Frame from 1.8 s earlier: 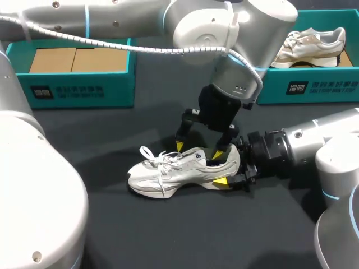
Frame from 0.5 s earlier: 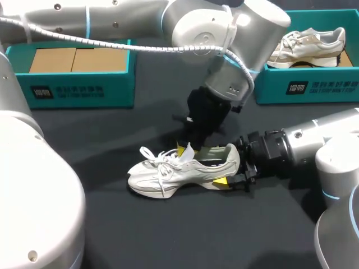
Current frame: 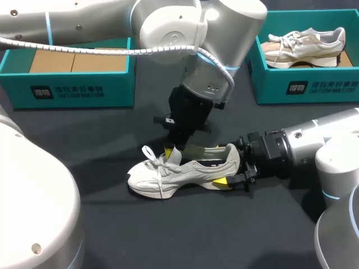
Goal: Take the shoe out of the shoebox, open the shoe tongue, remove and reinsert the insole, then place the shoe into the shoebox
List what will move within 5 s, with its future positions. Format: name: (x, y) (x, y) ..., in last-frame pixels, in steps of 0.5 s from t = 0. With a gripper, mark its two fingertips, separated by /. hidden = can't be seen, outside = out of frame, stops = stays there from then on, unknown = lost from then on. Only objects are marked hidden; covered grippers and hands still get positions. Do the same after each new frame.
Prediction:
robot's left gripper: (169, 157)/(170, 157) (146, 161)/(148, 161) (131, 169)/(141, 168) (122, 174)/(138, 174) (121, 161)/(138, 161) (128, 132)/(147, 134) (159, 118)/(163, 120) (171, 115)/(171, 115) (176, 124)/(176, 124) (180, 133)/(180, 133) (193, 143)/(193, 143)

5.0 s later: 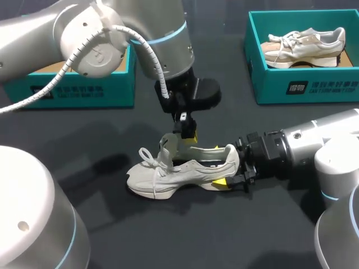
robot's left gripper: (193, 143)/(193, 143) (201, 150)/(201, 150) (206, 152)/(206, 152) (206, 159)/(206, 159) (205, 164)/(205, 164) (199, 169)/(199, 169) (194, 174)/(195, 174) (193, 173)/(194, 184) (192, 170)/(194, 183) (193, 172)/(194, 174) (194, 169)/(194, 169)

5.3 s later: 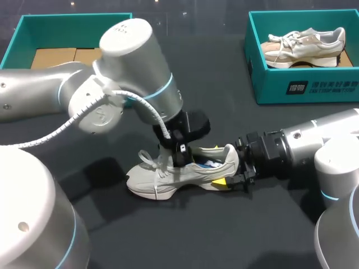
blue insole: (183, 170) (182, 166) (182, 163) (183, 161) (188, 155) (193, 157) (195, 158) (195, 158) (197, 155) (204, 145) (218, 129)
robot's left gripper: (192, 167)/(192, 167) (187, 157)/(187, 158) (182, 152)/(182, 153) (183, 150)/(183, 151) (189, 150)/(190, 150) (211, 145)/(212, 149) (214, 144)/(217, 156) (211, 142)/(215, 156) (214, 146)/(216, 153) (224, 137)/(224, 139) (241, 122)/(242, 123)

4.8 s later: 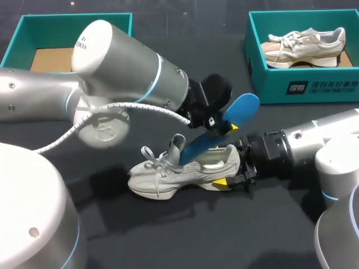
blue insole: (211, 137) (221, 121) (225, 107) (230, 84) (225, 79) (214, 75) (203, 75) (196, 77) (191, 80) (189, 86) (184, 94)
robot's left gripper: (234, 128)/(235, 130) (247, 114)/(248, 115) (242, 111)/(243, 112) (254, 66)/(255, 68) (244, 67)/(244, 69) (237, 59)/(238, 60) (224, 58)/(225, 59) (215, 62)/(216, 63) (214, 62)/(215, 63) (214, 70)/(215, 71) (202, 80)/(203, 81)

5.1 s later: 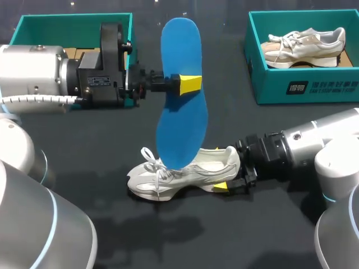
robot's right gripper: (214, 188)/(208, 163) (216, 190)/(211, 164) (223, 188)/(218, 163) (226, 184)/(223, 160) (227, 182)/(225, 158) (229, 181)/(228, 157) (227, 170)/(231, 147) (222, 168)/(229, 145) (207, 158)/(214, 135) (203, 163)/(211, 141) (205, 163)/(211, 148)

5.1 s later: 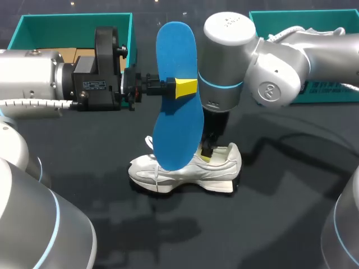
white sneaker: (186, 169) (184, 165) (187, 158) (191, 154) (193, 151) (196, 148) stops
robot's right gripper: (206, 161)/(210, 150) (207, 157)/(207, 156) (208, 154)/(209, 153) (215, 154)/(217, 154) (213, 159)/(215, 159) (214, 159)/(216, 160) (210, 157)/(211, 157) (210, 156)/(212, 156) (210, 159)/(211, 159) (205, 160)/(215, 160) (203, 150)/(231, 155)

